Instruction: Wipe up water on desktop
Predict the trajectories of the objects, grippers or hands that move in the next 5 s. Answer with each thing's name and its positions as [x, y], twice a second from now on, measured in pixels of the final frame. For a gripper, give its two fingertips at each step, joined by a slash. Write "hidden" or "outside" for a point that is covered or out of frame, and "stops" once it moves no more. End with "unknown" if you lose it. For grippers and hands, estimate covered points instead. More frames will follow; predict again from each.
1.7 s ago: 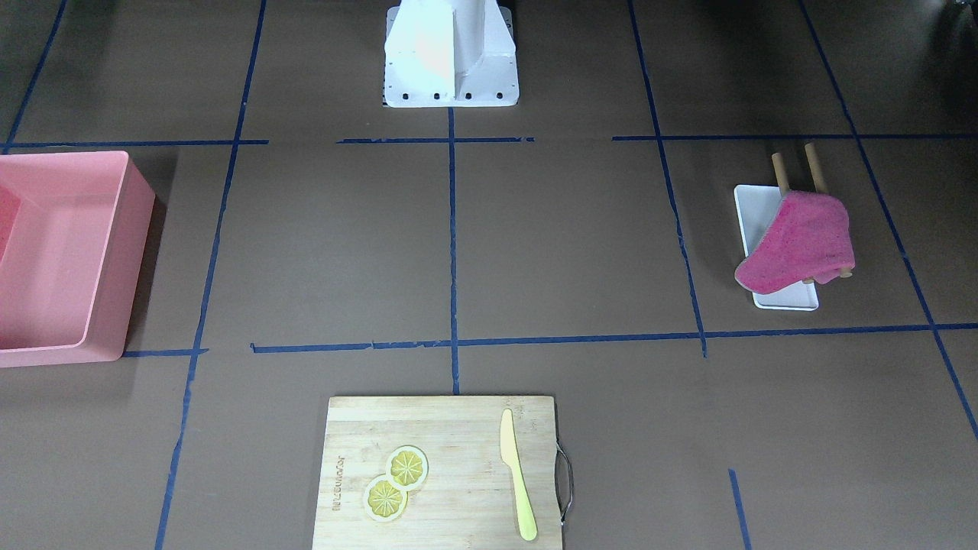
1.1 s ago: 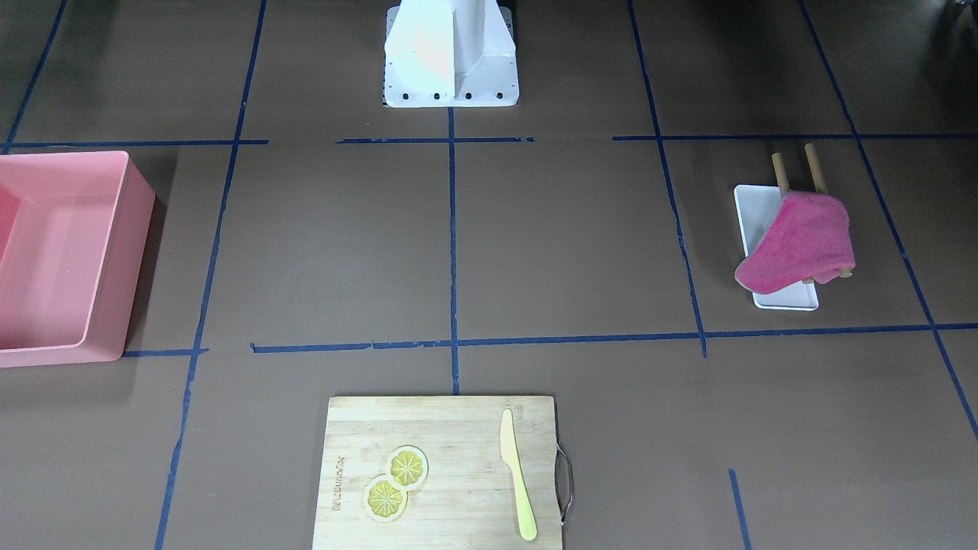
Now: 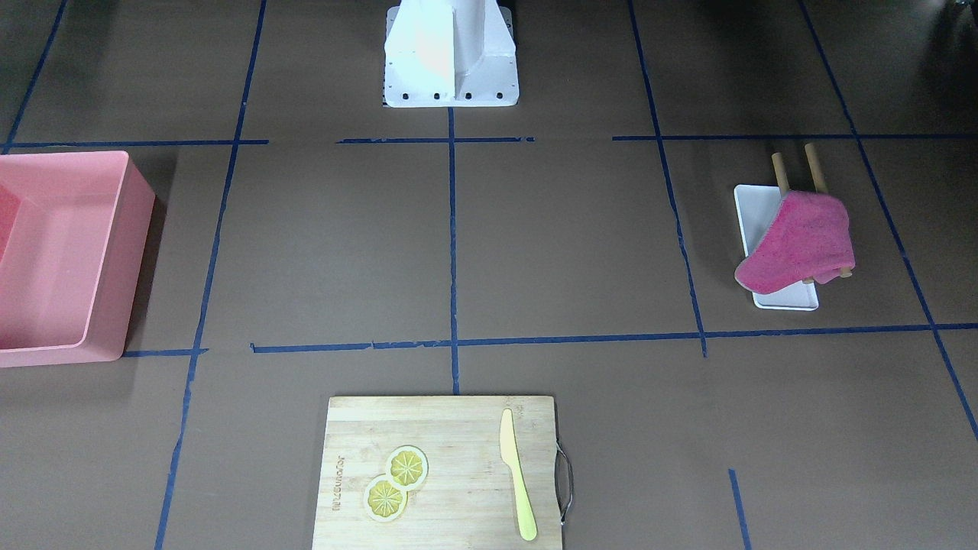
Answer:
pink cloth: [799, 244] [799, 244] [799, 244] [799, 244] [796, 244] [794, 244] [756, 235] [696, 224] [636, 212] [574, 223] [511, 237]
robot's left gripper: outside [945, 198]/[887, 191] [875, 205]/[821, 201] [859, 211]/[812, 208] [846, 214]/[811, 212] [827, 214]/[825, 214] [831, 209]/[829, 209] [810, 197]/[808, 197] [664, 179]/[662, 179] [557, 170]/[555, 169] [502, 202]/[500, 203]
robot's right gripper: outside outside outside outside outside outside outside outside outside [29, 229]/outside [158, 216]/[105, 252]

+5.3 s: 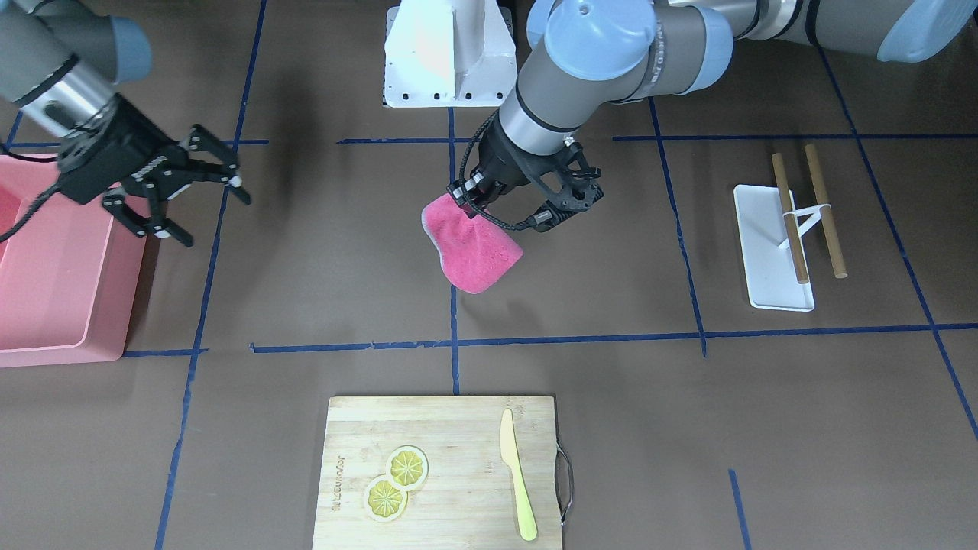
pink cloth: [469, 246] [457, 243] [445, 241] [434, 237] [427, 228] [423, 223] [423, 221] [420, 212] stops
robot's left gripper: [472, 211]/[469, 212] [438, 199]/[436, 201] [434, 203]/[432, 204] [429, 201]/[427, 202] [422, 190]/[420, 192] [425, 192]/[423, 193] [421, 188]/[419, 189] [414, 177]/[412, 179] [407, 165]/[405, 166] stops
robot's right gripper: [243, 202]/[189, 241] [336, 182]/[285, 225] [397, 165]/[348, 204] [422, 154]/[375, 190] [426, 155]/[379, 190] [427, 157]/[378, 191] [429, 156]/[381, 189] [430, 154]/[383, 187] [426, 163]/[390, 187] [414, 175]/[399, 185] [407, 179]/[403, 182]

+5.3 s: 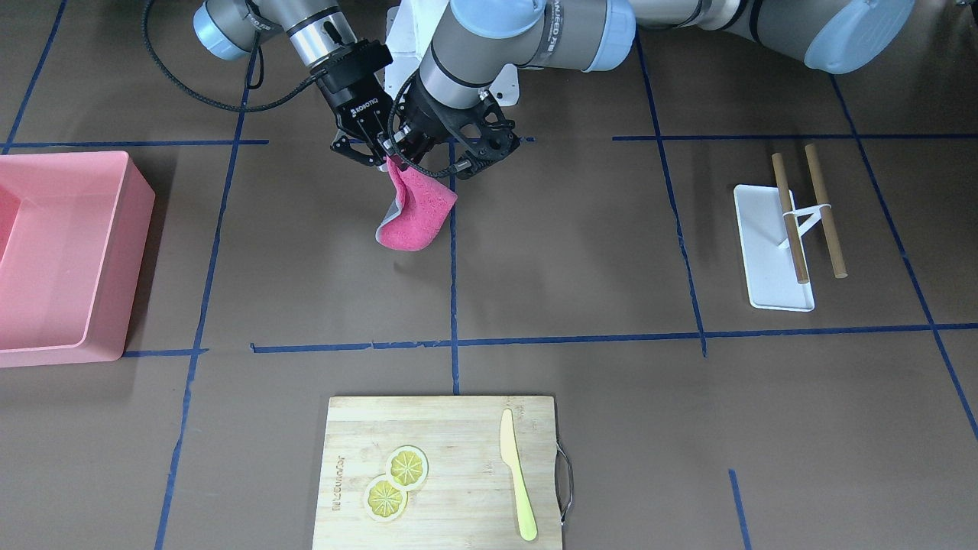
pink cloth: [414, 209] [408, 209] [379, 210] [340, 213] [304, 216] [280, 219] [281, 220] [282, 221] [309, 225] [346, 229] [389, 229]
robot's left gripper: [409, 161]/[401, 166] [426, 149]/[388, 167] [480, 181]/[440, 201] [582, 220]/[541, 234] [672, 241]/[630, 251] [744, 239]/[698, 247] [820, 229]/[766, 231] [881, 224]/[819, 223] [902, 223]/[839, 221] [943, 219]/[875, 215] [956, 213]/[888, 209]
robot's right gripper: [406, 180]/[402, 183] [404, 181]/[400, 184] [390, 184]/[386, 186] [341, 193]/[336, 195] [254, 198]/[249, 198] [303, 200]/[299, 200] [403, 205]/[399, 205] [311, 212]/[306, 211] [245, 211]/[240, 211] [359, 210]/[355, 209] [392, 209]/[388, 208]

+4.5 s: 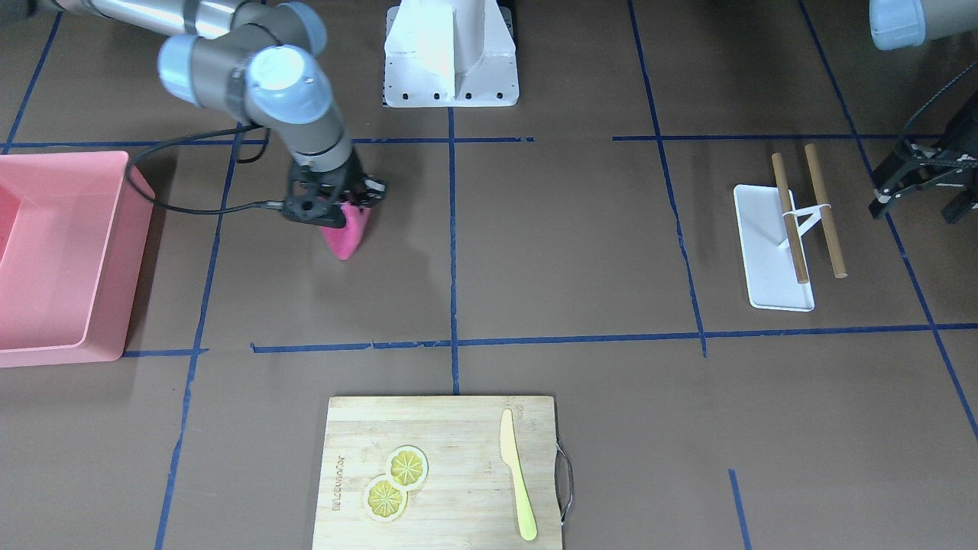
pink cloth: [345, 229] [388, 229] [318, 221] [234, 211] [127, 205] [14, 214] [22, 240] [46, 252] [53, 255] stops
robot's left gripper: [942, 219]/[875, 215] [956, 213]/[888, 209] [961, 212]/[892, 207] outside/[914, 201] outside/[913, 189] outside/[913, 187] outside/[914, 188] outside/[914, 188] outside/[921, 187] outside/[974, 192] outside
robot's right gripper: [357, 210]/[352, 209] [393, 209]/[389, 208] [287, 203]/[282, 202] [171, 187]/[167, 187] [51, 171]/[46, 170] outside outside [24, 224]/outside outside outside outside

